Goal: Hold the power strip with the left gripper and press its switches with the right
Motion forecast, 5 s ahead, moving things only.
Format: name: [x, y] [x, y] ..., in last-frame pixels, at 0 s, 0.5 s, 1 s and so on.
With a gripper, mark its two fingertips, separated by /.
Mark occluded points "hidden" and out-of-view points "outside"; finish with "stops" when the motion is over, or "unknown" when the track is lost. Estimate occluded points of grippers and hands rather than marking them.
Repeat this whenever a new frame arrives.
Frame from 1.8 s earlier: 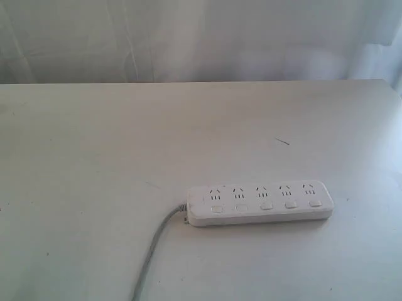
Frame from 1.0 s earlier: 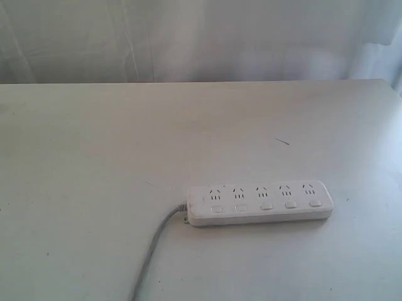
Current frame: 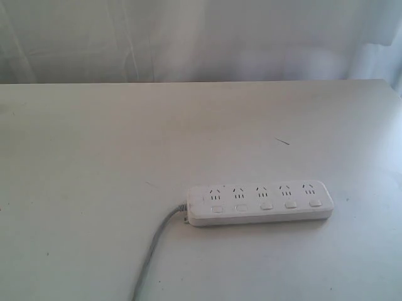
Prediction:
robot's left gripper: outside outside outside outside outside outside outside outside [128, 122]/[128, 126] [175, 155]/[175, 158] [213, 139]/[213, 142]

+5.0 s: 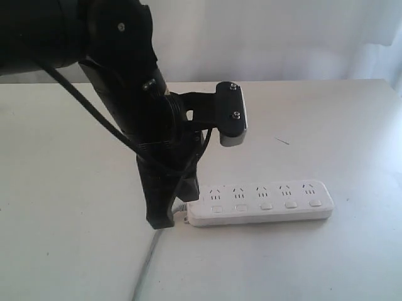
white power strip: [260, 203] [260, 203] [260, 203] [260, 205] [260, 209] [260, 211] [261, 212] [261, 211] [219, 221] [205, 221] [189, 230]
robot's left gripper: [213, 139]/[213, 142] [219, 108]/[228, 168] [226, 134]/[234, 192] [237, 139]/[245, 194] [225, 162]/[231, 216] [233, 157]/[249, 210] [238, 152]/[258, 203] [234, 156]/[255, 205] [198, 165]/[200, 207] [188, 149]/[187, 193] [160, 167]/[164, 211]

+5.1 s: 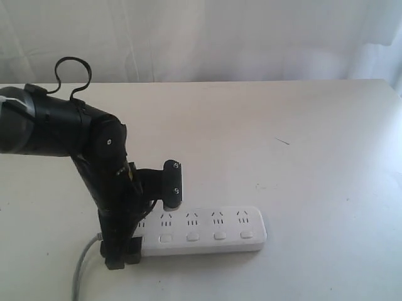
white power strip: [185, 232] [188, 230] [188, 230] [189, 230] [191, 231] [192, 234] [190, 237] [190, 240] stops
robot's left gripper: [162, 168]/[166, 212] [166, 164]/[170, 209] [167, 163]/[170, 208] [168, 163]/[171, 208] [169, 164]/[174, 209] [166, 173]/[170, 219] [166, 174]/[170, 219] [165, 175]/[169, 220] [166, 175]/[169, 221] [167, 173]/[170, 218] [166, 176]/[168, 222]
robot's right gripper: outside outside outside outside outside outside outside [202, 108]/[202, 108] [211, 214]/[211, 214] [278, 148]/[278, 148] [240, 175]/[240, 175]

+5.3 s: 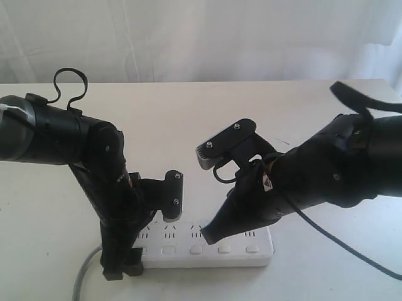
robot's right gripper: [231, 210]/[231, 210] [207, 219]/[207, 219] [191, 247]/[191, 247] [189, 239]/[189, 239] [190, 236]/[190, 236] [188, 225]/[188, 225] [192, 241]/[192, 241] [205, 247]/[205, 247] [201, 243]/[201, 243] [205, 237]/[205, 237] [201, 237]/[201, 237]

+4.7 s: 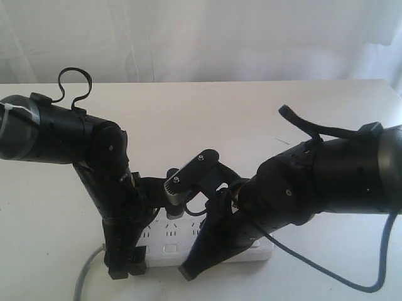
robot's right gripper: [205, 240]/[205, 240] [200, 237]/[200, 237] [191, 241]/[192, 241] [193, 243]/[193, 243] [189, 224]/[189, 224] [190, 232]/[190, 232] [189, 231]/[189, 231] [191, 240]/[191, 240] [194, 243]/[194, 243] [196, 245]/[196, 245] [197, 241]/[197, 241]

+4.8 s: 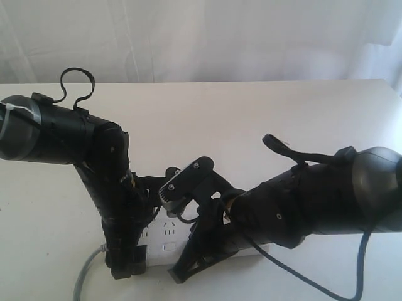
white power strip: [190, 238] [189, 239] [189, 241] [188, 243] stops
robot's right gripper: [198, 245]/[198, 245] [193, 213]/[193, 213] [209, 227]/[209, 227] [213, 244]/[213, 244] [223, 242]/[223, 242] [221, 245]/[221, 245] [223, 243]/[223, 243] [230, 229]/[230, 229] [217, 244]/[217, 244] [212, 251]/[212, 251] [213, 235]/[213, 235]

